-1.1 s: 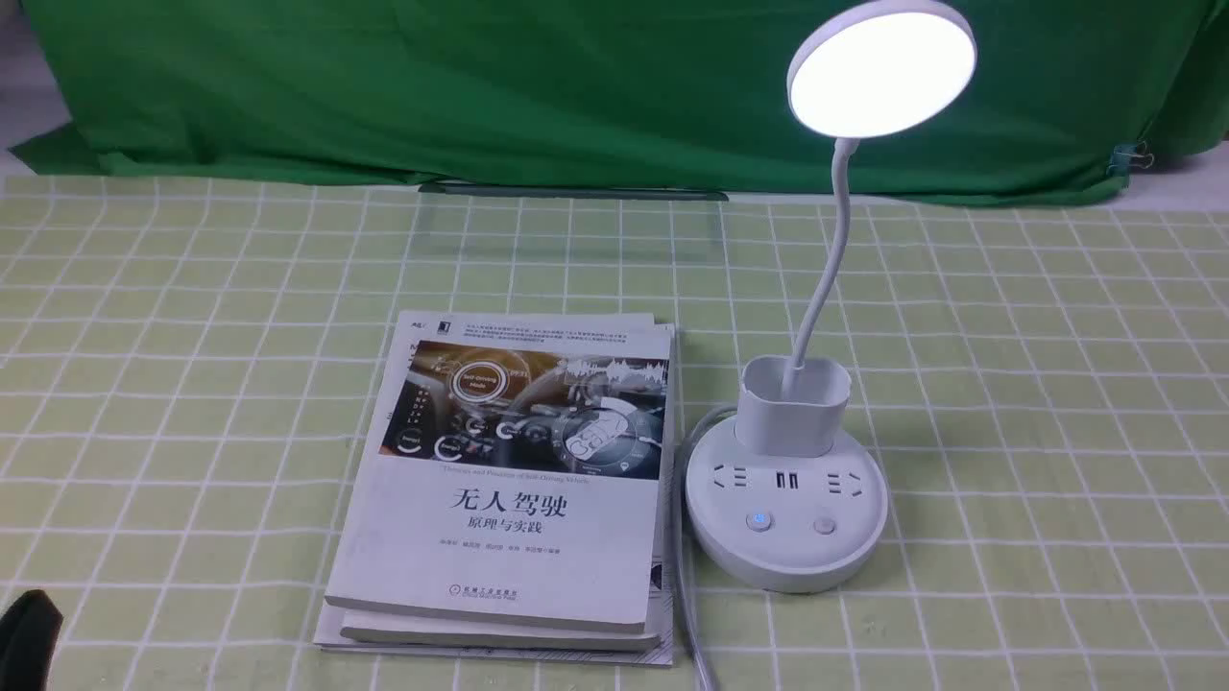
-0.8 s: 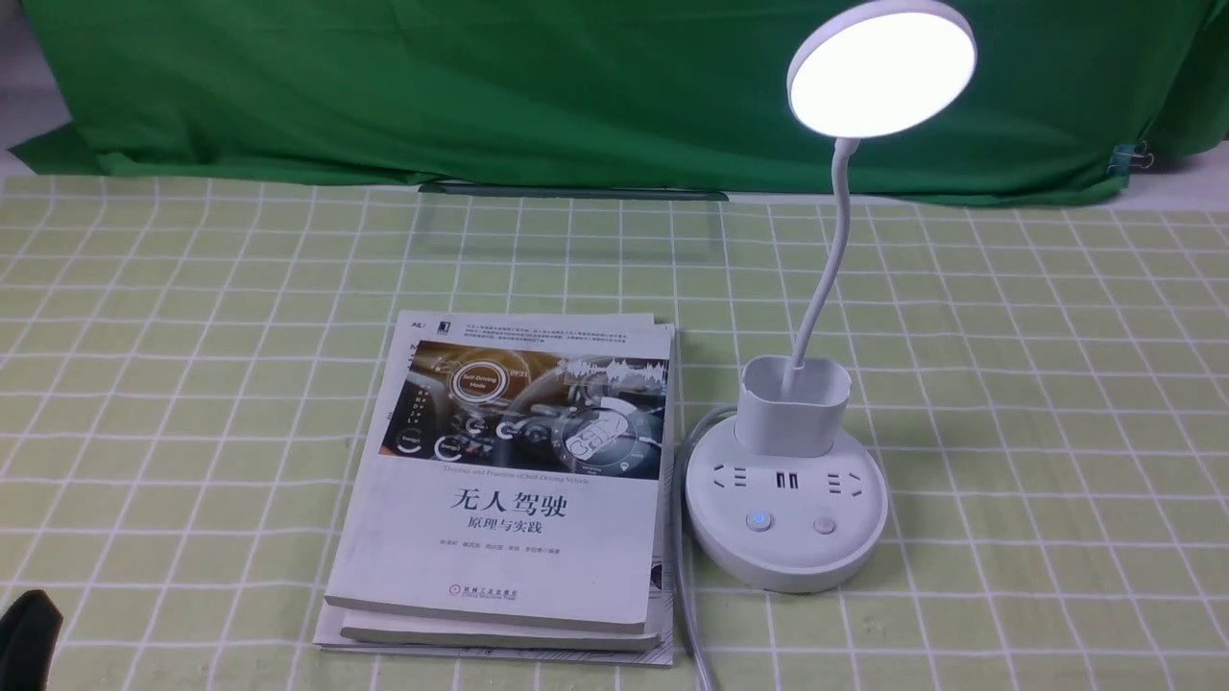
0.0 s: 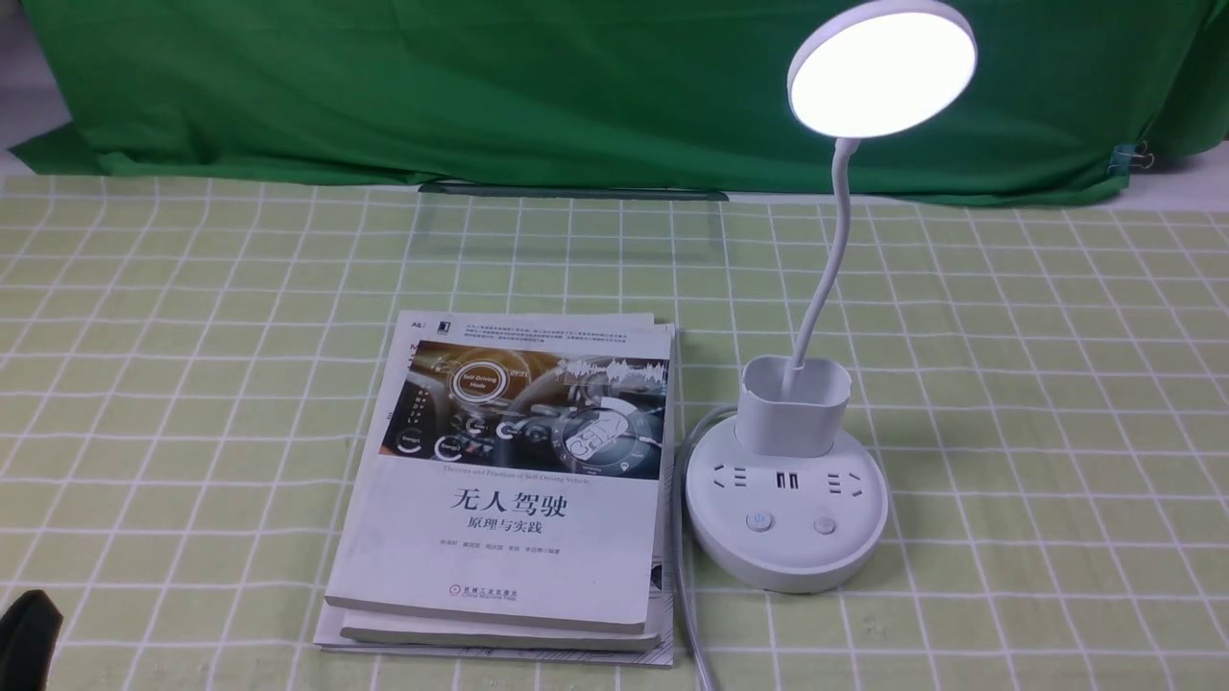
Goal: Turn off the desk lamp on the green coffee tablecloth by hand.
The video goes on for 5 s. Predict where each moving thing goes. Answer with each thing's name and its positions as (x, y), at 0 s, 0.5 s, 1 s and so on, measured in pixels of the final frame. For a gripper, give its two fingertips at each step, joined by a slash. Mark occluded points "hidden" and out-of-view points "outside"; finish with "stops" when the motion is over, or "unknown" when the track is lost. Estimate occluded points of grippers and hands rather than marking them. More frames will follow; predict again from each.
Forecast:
right gripper: outside outside (1204, 620)/(1200, 580) (1078, 589)/(1057, 552) (907, 547)/(863, 515) (827, 526)/(771, 497) (825, 524)/(769, 497) (826, 521)/(770, 496) (842, 520)/(787, 494) (919, 545)/(870, 497) (995, 571)/(953, 500)

